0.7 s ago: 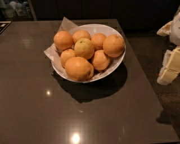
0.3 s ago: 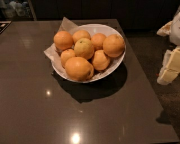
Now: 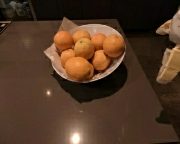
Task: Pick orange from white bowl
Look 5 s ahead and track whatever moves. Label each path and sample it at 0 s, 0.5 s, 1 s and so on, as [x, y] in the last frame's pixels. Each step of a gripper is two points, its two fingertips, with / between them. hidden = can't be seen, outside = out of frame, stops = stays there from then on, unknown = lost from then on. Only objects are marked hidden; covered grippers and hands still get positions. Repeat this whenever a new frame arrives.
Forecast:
white robot gripper: [162, 81]/[157, 32] [155, 73]/[147, 26] [147, 67]/[139, 21] [139, 62]/[132, 16] [129, 56]/[120, 12] [121, 55]/[113, 20] [116, 54]/[110, 25] [114, 54]/[108, 28] [114, 56]/[110, 31] [115, 57]/[112, 36] [114, 55]/[112, 38]

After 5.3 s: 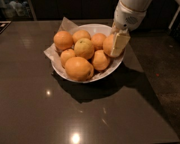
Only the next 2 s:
large orange: [114, 46] [117, 38] [120, 32] [117, 34] [118, 40]
white robot gripper: [114, 55]/[112, 38] [117, 49]/[115, 30] [120, 45]/[116, 23] [116, 47]/[113, 24] [117, 54]/[114, 28]

